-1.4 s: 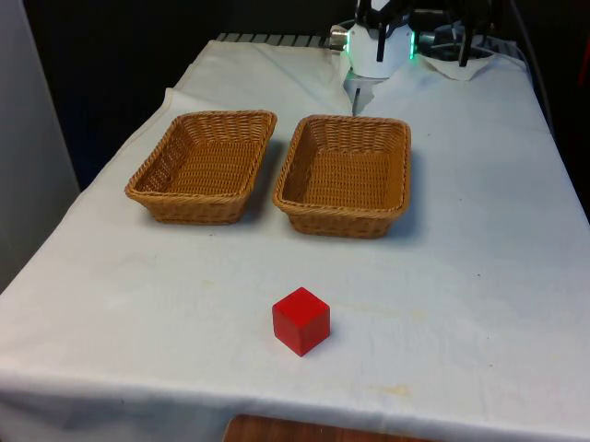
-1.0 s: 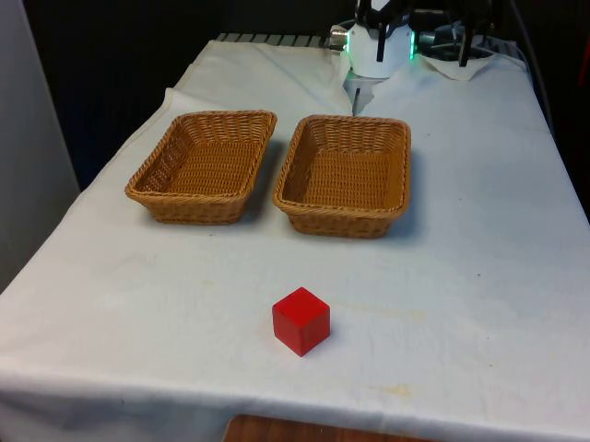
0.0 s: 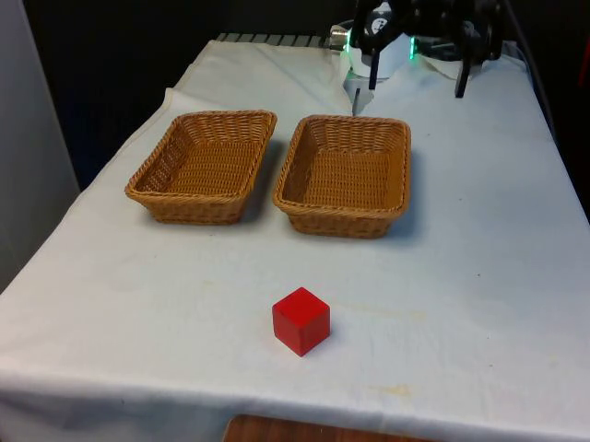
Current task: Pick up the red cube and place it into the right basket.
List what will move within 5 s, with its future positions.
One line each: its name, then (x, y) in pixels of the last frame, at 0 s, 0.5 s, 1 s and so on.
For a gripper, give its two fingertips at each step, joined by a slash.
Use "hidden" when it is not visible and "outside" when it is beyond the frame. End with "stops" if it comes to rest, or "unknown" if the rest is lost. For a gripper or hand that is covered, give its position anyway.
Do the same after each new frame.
black two-finger gripper: (372, 89)/(458, 98) (365, 129)/(451, 137) (359, 168)/(443, 176) (351, 205)/(433, 213) (334, 229)/(412, 242) (317, 254)/(391, 271) (301, 276)/(372, 298) (287, 285)/(355, 315) (281, 294)/(347, 328) (276, 303)/(338, 341) (279, 295)/(331, 330)

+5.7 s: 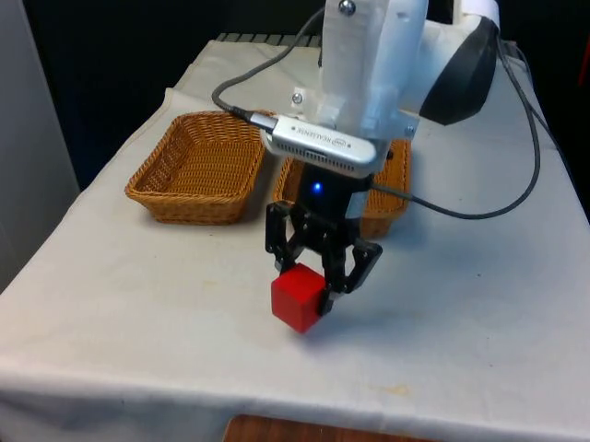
red cube: (300, 297) (312, 272) (324, 246) (336, 220) (341, 185) (348, 167) (353, 157) (351, 146) (339, 142) (327, 138) (322, 138)
black two-finger gripper: (284, 284)/(321, 314) (296, 258)/(334, 287) (307, 233)/(347, 261) (319, 207)/(360, 234) (322, 176)/(366, 199) (326, 159)/(372, 180) (330, 152)/(380, 168) (328, 143)/(378, 157) (316, 141)/(365, 152) (304, 139)/(353, 147) (298, 140)/(348, 146)

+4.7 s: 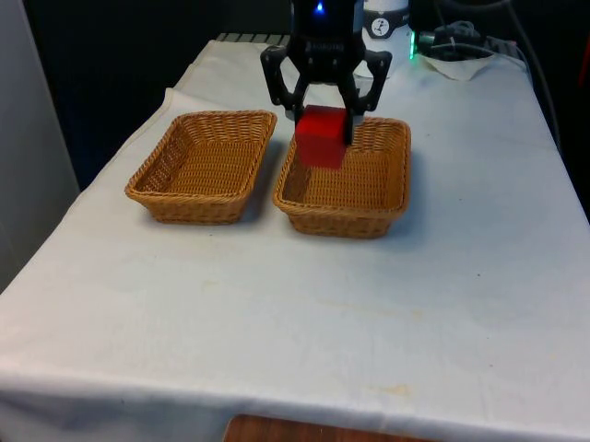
red cube: (322, 136) (315, 136) (296, 130) (280, 125) (268, 123) (256, 123) (244, 126) (234, 130) (220, 129) (221, 132) (222, 135)
black two-finger gripper: (299, 138)/(348, 145) (291, 138)/(340, 143) (274, 132)/(321, 136) (258, 128)/(305, 132) (247, 127)/(292, 131) (235, 126)/(278, 130) (225, 128)/(265, 131) (216, 133)/(253, 137) (202, 132)/(239, 135) (197, 127)/(243, 130) (193, 123)/(246, 126)

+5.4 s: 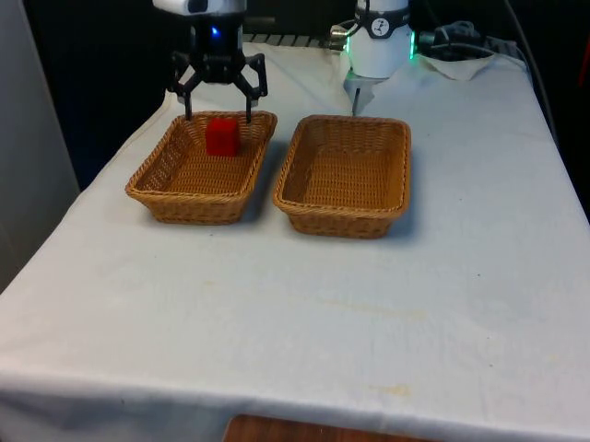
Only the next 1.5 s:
black two-finger gripper: (189, 120)/(249, 122) (196, 116)/(258, 117) (204, 112)/(268, 112) (211, 108)/(277, 107)

